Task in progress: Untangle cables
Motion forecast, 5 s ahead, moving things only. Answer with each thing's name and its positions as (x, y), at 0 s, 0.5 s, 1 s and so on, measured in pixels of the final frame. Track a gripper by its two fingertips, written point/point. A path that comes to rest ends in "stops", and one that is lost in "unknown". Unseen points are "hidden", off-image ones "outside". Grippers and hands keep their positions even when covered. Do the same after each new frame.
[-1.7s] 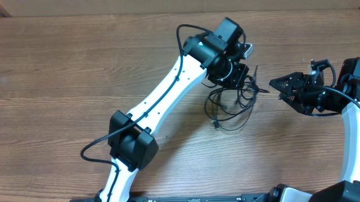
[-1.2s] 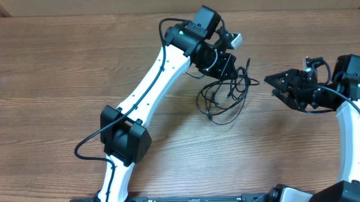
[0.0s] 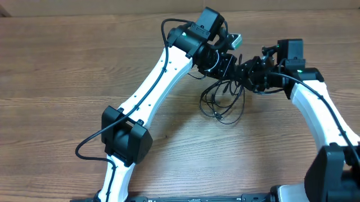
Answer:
black cable with silver plugs: (224, 94) (227, 90) (228, 86) (216, 93) (216, 88) (215, 85) (210, 80) (208, 76) (207, 70) (213, 69) (220, 69)
plain black USB cable: (226, 97) (232, 92) (244, 83) (220, 95) (220, 91) (219, 88) (216, 83) (213, 79) (213, 74) (224, 71) (239, 69)
black cable with white tag: (222, 101) (227, 98) (232, 92) (216, 100) (215, 95) (213, 91) (209, 86) (207, 82) (206, 77) (215, 74) (226, 73)
robot's left gripper: (236, 77)/(236, 77) (228, 80)/(228, 80) (204, 79)/(204, 79) (215, 74)/(215, 74) (224, 63)/(224, 63) (225, 62)/(225, 62) (227, 61)/(227, 61) (218, 51)/(219, 51) (229, 49)/(229, 49) (230, 46)/(230, 46) (208, 56)/(208, 56)
robot's right gripper: (230, 72)/(233, 76) (235, 71)/(235, 71) (289, 61)/(289, 61) (289, 73)/(290, 80) (245, 69)/(248, 74) (219, 71)/(223, 76) (214, 65)/(216, 69) (215, 57)/(217, 61) (210, 52)/(212, 57) (211, 50)/(211, 50) (253, 42)/(253, 42)

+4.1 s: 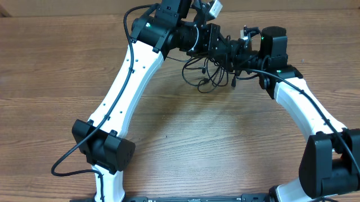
black cable with silver plugs: (207, 68) (214, 69) (222, 69) (226, 74) (217, 84) (215, 76) (219, 63) (221, 60) (220, 58) (218, 53) (216, 54)
plain black USB cable: (213, 72) (227, 70) (242, 68) (255, 76) (236, 93) (218, 85) (217, 70) (217, 67) (216, 66) (215, 63) (213, 65)
black cable with white tag: (206, 75) (217, 74) (228, 73) (236, 79) (223, 95) (213, 88) (212, 73) (212, 74) (212, 75) (211, 73) (208, 75)
robot's left gripper: (231, 48)/(231, 48) (226, 47)/(226, 47) (204, 57)/(205, 57) (196, 63)/(196, 63) (196, 61)/(196, 61) (210, 44)/(210, 44) (226, 20)/(226, 20) (234, 15)/(234, 15) (238, 6)/(238, 6) outside (222, 3)/(222, 3)
robot's right gripper: (210, 50)/(212, 54) (213, 49)/(213, 49) (264, 43)/(264, 43) (304, 74)/(304, 74) (323, 95)/(326, 104) (283, 73)/(288, 85) (240, 75)/(247, 82) (229, 61)/(236, 71) (217, 60)/(223, 70) (235, 70)/(241, 81) (246, 57)/(250, 61)

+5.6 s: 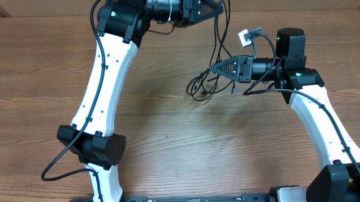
black cable with silver plugs: (213, 63) (219, 91) (237, 111) (246, 114) (247, 116) (248, 117) (248, 117) (238, 105) (217, 90) (194, 67) (177, 58)
plain black USB cable: (209, 76) (228, 87) (258, 94) (265, 94) (266, 95) (265, 95) (265, 95) (259, 83) (251, 77) (256, 70) (270, 73)
black cable with white tag: (204, 85) (219, 98) (243, 115) (250, 117) (251, 118) (251, 119) (251, 119) (241, 110) (221, 98) (213, 77) (224, 77)
robot's left gripper: (221, 11)/(221, 11) (185, 44)/(196, 43) (204, 56)/(215, 62) (232, 78)/(237, 90) (254, 94)/(256, 106) (259, 101)/(263, 111) (259, 105)/(263, 113) (248, 100)/(249, 100) (218, 70)/(218, 70) (175, 46)/(175, 47) (128, 36)/(128, 36)
robot's right gripper: (214, 68)/(214, 68) (233, 76)/(233, 76) (268, 51)/(268, 51) (287, 49)/(287, 49) (284, 47)/(284, 47) (283, 47)/(283, 47) (283, 48)/(283, 48) (285, 50)/(285, 50) (301, 53)/(301, 53) (326, 60)/(326, 60) (342, 72)/(342, 72)

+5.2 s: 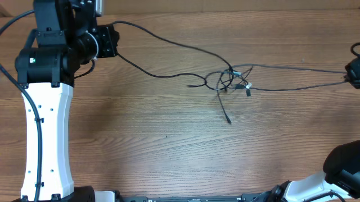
black cable with silver plugs: (172, 59) (161, 59) (150, 59) (144, 54) (159, 34) (172, 33) (161, 39) (165, 38) (146, 34) (101, 31) (79, 44)
plain black USB cable: (276, 79) (267, 84) (258, 89) (249, 92) (242, 89) (231, 85) (222, 89) (226, 89) (235, 88) (241, 85) (241, 85)
black cable with white tag: (229, 84) (218, 91) (206, 97) (196, 101) (188, 92) (174, 83) (169, 95) (172, 88) (192, 81) (213, 81) (217, 89)
robot's left gripper: (117, 36)/(117, 36) (67, 38)/(68, 38) (43, 39)/(43, 39) (117, 16)/(117, 16) outside outside outside outside outside outside outside
robot's right gripper: (348, 78)/(348, 78) (356, 81)/(356, 81) (343, 74)/(343, 74) (284, 60)/(286, 62) (256, 56)/(271, 65) (221, 66)/(234, 70) (195, 73)/(205, 76) (181, 73)/(188, 76) (220, 88)/(220, 88) (264, 94)/(264, 94) (271, 94)/(272, 95)

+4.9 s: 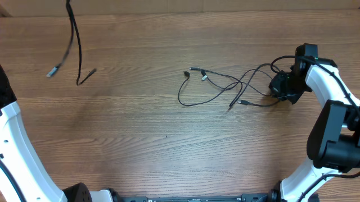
black cable with silver plugs: (73, 42) (85, 58) (62, 87) (39, 117) (39, 121) stops
plain black USB cable: (241, 85) (241, 85) (241, 85) (241, 85) (241, 85) (245, 85) (245, 85) (247, 85) (252, 83) (253, 76) (241, 51)
black cable with white tag: (217, 89) (217, 89) (217, 89) (217, 89) (217, 89) (208, 89) (208, 85) (208, 83) stops
robot's left gripper: outside outside outside outside outside (98, 38)/(123, 27) (189, 58)/(210, 61) (224, 78)/(240, 83) (234, 84)/(238, 84) (276, 50)/(276, 50) outside
robot's right gripper: (272, 94)/(272, 95) (270, 94)/(272, 95) (270, 94)/(272, 96) (270, 94)/(272, 96) (266, 92)/(269, 94) (241, 74)/(250, 80) (251, 58)/(267, 74) (281, 58)/(296, 79) (280, 59)/(296, 79) (281, 62)/(298, 81) (282, 64)/(299, 83)

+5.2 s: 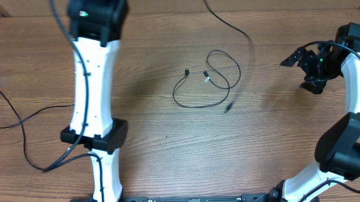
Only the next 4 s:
plain black USB cable: (235, 39) (93, 21) (54, 42) (59, 58) (66, 68) stops
black cable with white tag: (208, 82) (208, 82) (208, 82) (208, 82) (208, 82) (208, 82) (208, 82) (202, 69) (194, 53)
robot's left gripper: outside outside outside (14, 61)/(24, 43) (41, 59)/(60, 38) (159, 77)/(183, 75) (175, 96)/(182, 96) (174, 51)/(174, 51) outside
robot's right gripper: (282, 65)/(300, 85) (284, 70)/(304, 89) (284, 71)/(303, 91) (283, 73)/(303, 92) (278, 71)/(298, 89) stops

